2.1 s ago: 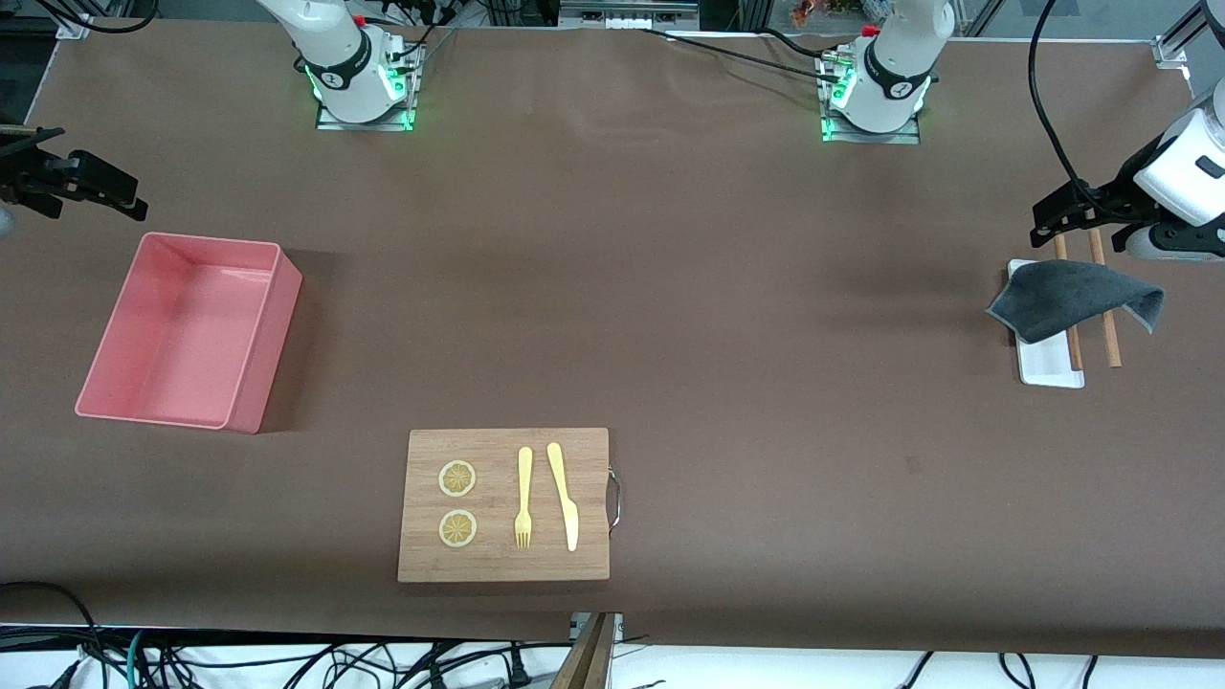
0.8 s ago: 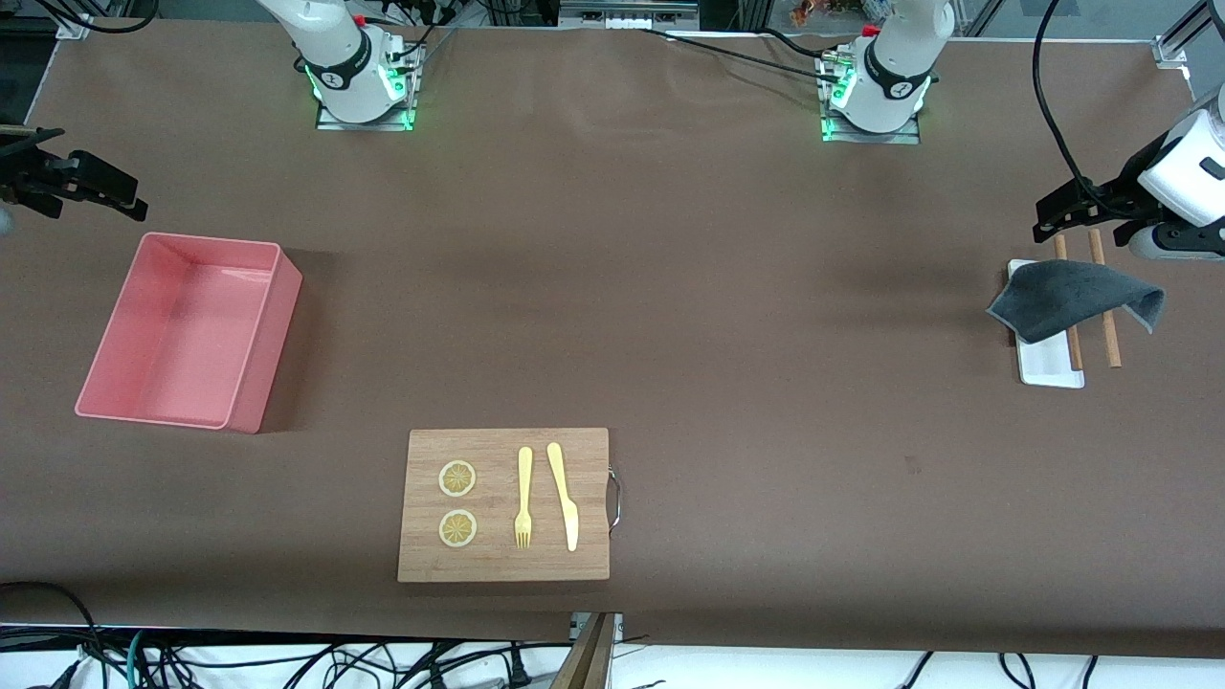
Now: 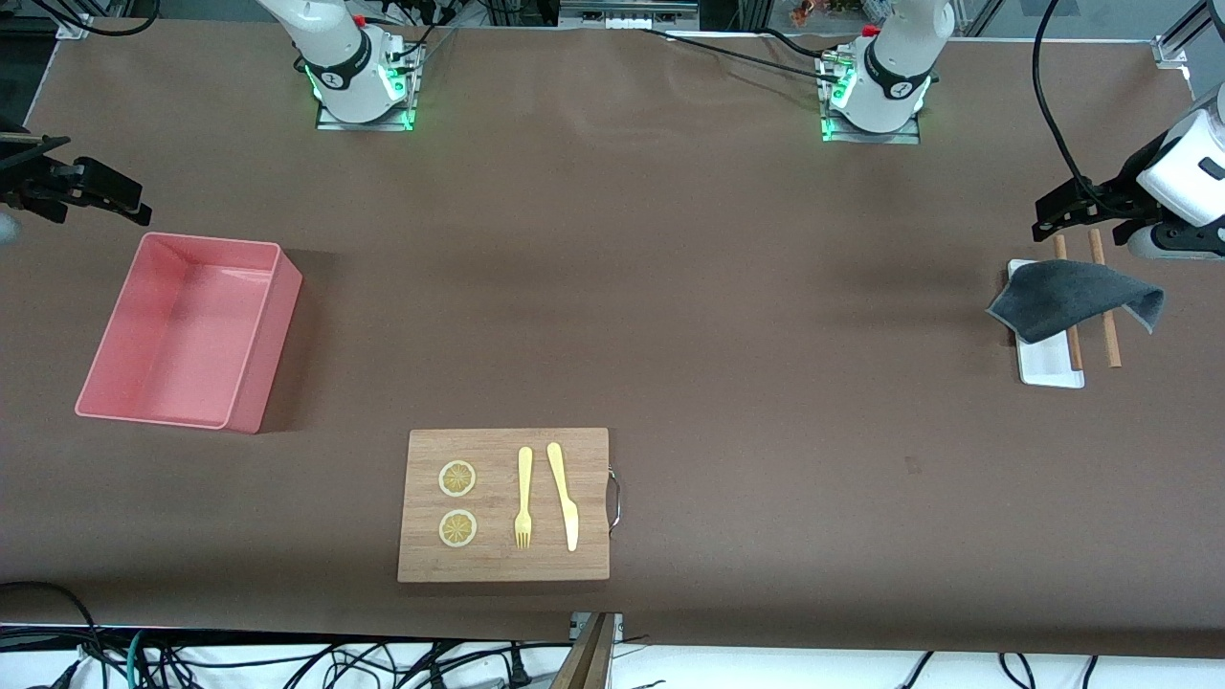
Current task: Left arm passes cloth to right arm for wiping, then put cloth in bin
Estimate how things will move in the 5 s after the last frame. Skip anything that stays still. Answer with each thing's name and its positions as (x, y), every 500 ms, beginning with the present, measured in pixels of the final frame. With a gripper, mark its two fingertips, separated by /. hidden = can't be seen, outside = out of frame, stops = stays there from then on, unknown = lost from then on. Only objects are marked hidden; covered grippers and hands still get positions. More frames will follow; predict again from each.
robot's left gripper: (1037, 234)/(1112, 237) (1039, 234)/(1113, 236) (1039, 234)/(1114, 236) (1039, 234)/(1114, 236) (1037, 235)/(1111, 237) (1037, 235)/(1110, 237) (1036, 237)/(1109, 239) (1063, 253)/(1132, 254) (1102, 255)/(1160, 268) (1105, 236)/(1143, 256) (1099, 248)/(1131, 278)
robot's right gripper: (67, 216)/(144, 218) (68, 216)/(146, 218) (71, 216)/(148, 218) (71, 214)/(148, 220) (71, 214)/(148, 220) (71, 214)/(148, 220) (71, 214)/(148, 220) (71, 214)/(147, 220) (70, 214)/(147, 220) (71, 215)/(148, 221) (101, 233)/(174, 238)

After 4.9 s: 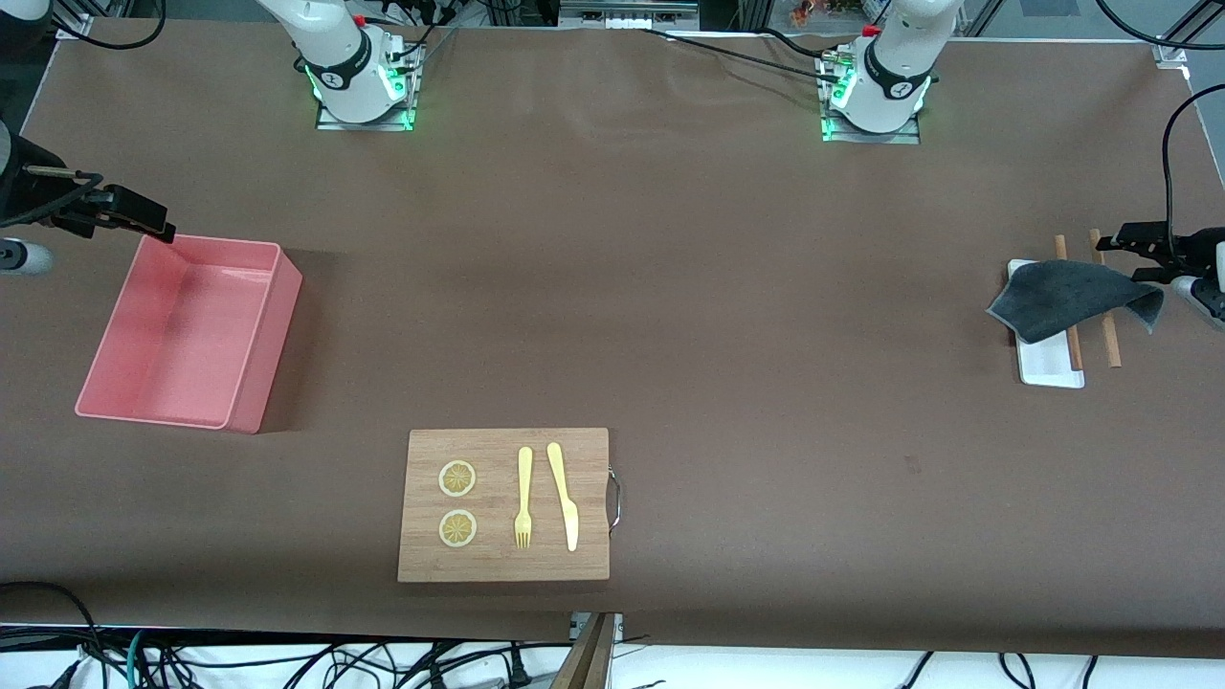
dark grey cloth: (1072, 299) (1069, 299) (1067, 299) (1059, 299) (1053, 299) (1054, 297) (1057, 298) (1062, 301) (1011, 308) (855, 298) (702, 281)
robot's left gripper: (1101, 245)/(1135, 273) (1099, 251)/(1131, 283) (1114, 264)/(1148, 303) (1100, 266)/(1124, 308) (1099, 274)/(1115, 302) (1110, 285)/(1114, 293) (1112, 286)/(1114, 290) (1124, 273)/(1126, 276) (1056, 282)/(1058, 286) (900, 275)/(903, 277) (728, 251)/(732, 250)
robot's right gripper: (95, 231)/(169, 236) (118, 239)/(190, 242) (139, 238)/(208, 241) (179, 235)/(244, 249) (197, 234)/(258, 252) (207, 233)/(268, 253) (219, 234)/(279, 257) (245, 232)/(299, 260) (281, 235)/(331, 269) (339, 244)/(383, 284) (383, 259)/(423, 301)

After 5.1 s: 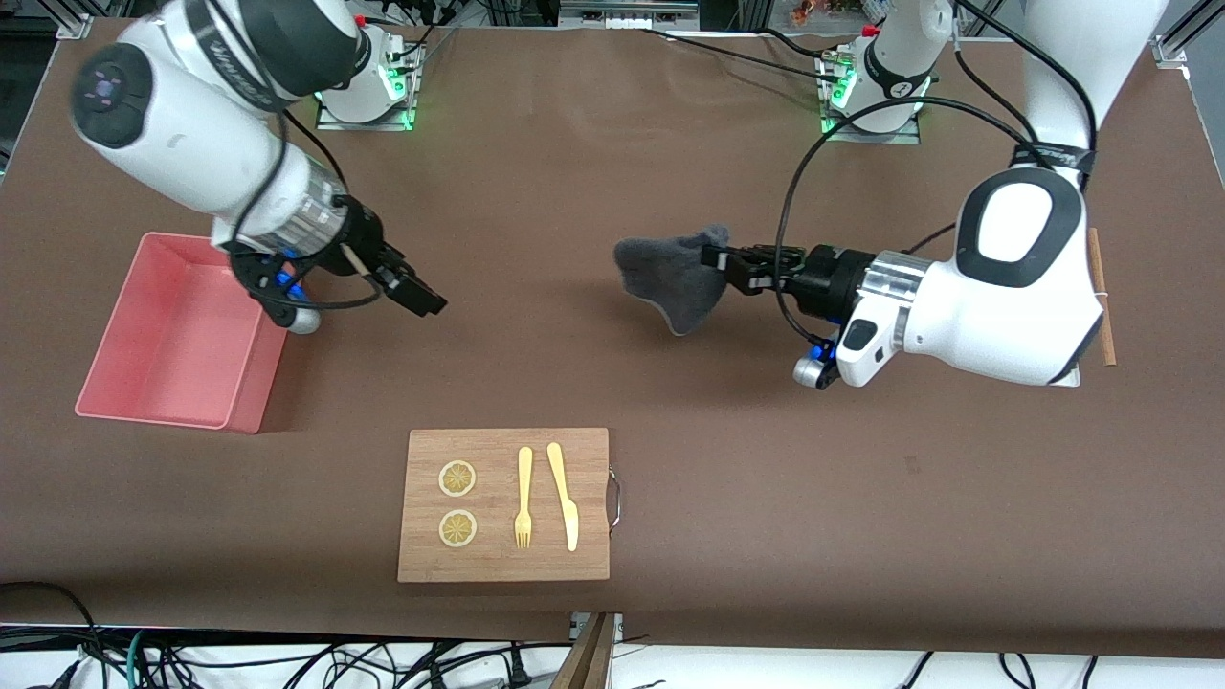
dark grey cloth: (672, 278) (628, 285) (584, 293) (582, 296) (594, 293) (587, 291) (549, 303) (539, 285) (544, 285) (527, 291) (449, 311)
robot's left gripper: (705, 250)/(708, 249) (611, 261)/(614, 258) (596, 264)/(599, 261) (600, 267)/(603, 264) (602, 274)/(609, 266) (608, 291)/(627, 266) (701, 299)/(739, 265) (826, 302)/(865, 280) (895, 303)/(906, 303) (936, 303)/(939, 303) (983, 234)/(997, 236)
robot's right gripper: (400, 264)/(439, 307) (473, 271)/(507, 316) (506, 257)/(534, 307) (528, 260)/(544, 300) (555, 286)/(555, 287) (555, 288)/(556, 289) (544, 279)/(545, 280) (526, 264)/(526, 265) (531, 262)/(531, 263) (482, 290)/(483, 290) (396, 306)/(397, 306)

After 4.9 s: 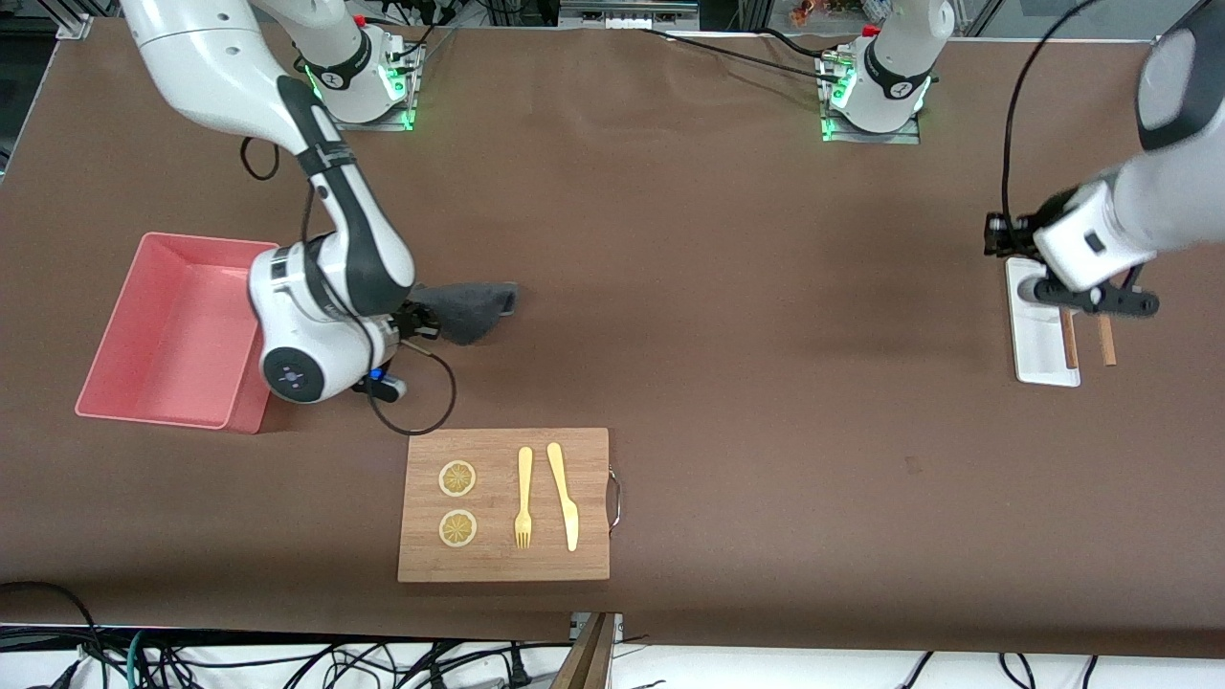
dark grey cloth: (463, 310) (401, 314) (427, 315) (463, 313) (510, 305) (496, 309) (482, 313) (409, 316) (341, 306) (267, 285) (235, 300)
robot's left gripper: (987, 246)/(998, 248) (972, 238)/(1012, 244) (1002, 258)/(1075, 268) (1028, 240)/(1106, 251) (1043, 248)/(1124, 258) (1038, 251)/(1118, 262) (1027, 248)/(1108, 259) (1021, 241)/(1102, 249) (1049, 244)/(1129, 248) (1067, 247)/(1146, 250) (1064, 247)/(1142, 251)
robot's right gripper: (416, 304)/(417, 304) (351, 311)/(352, 311) (374, 313)/(375, 313) (440, 310)/(441, 310) (524, 291)/(525, 291) (530, 294)/(531, 294) (451, 309)/(452, 310) (355, 316)/(356, 316) (311, 304)/(312, 305) (215, 265)/(216, 265) (130, 272)/(131, 272)

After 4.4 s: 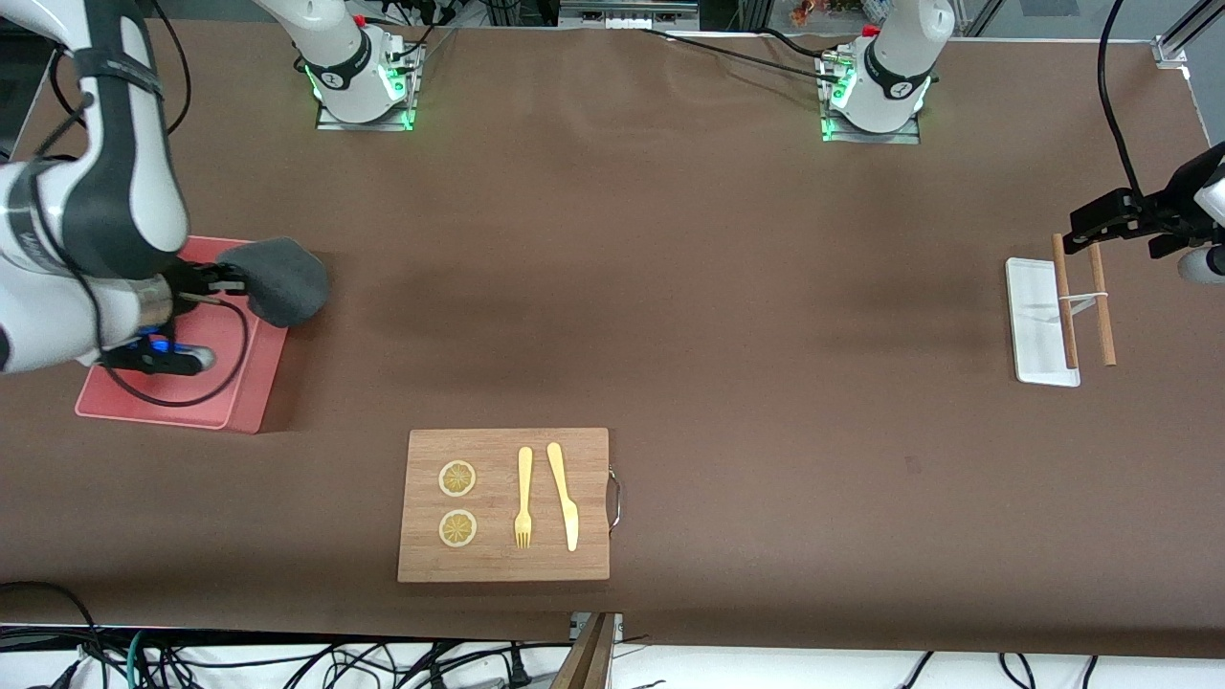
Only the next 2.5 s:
dark grey cloth: (276, 281) (243, 296) (211, 310) (196, 321) (221, 328) (227, 333)
robot's right gripper: (237, 269)/(238, 269) (148, 266)/(149, 266) (115, 301)/(116, 301) (154, 317)/(155, 317) (160, 324)/(190, 322) (120, 315)/(181, 311)

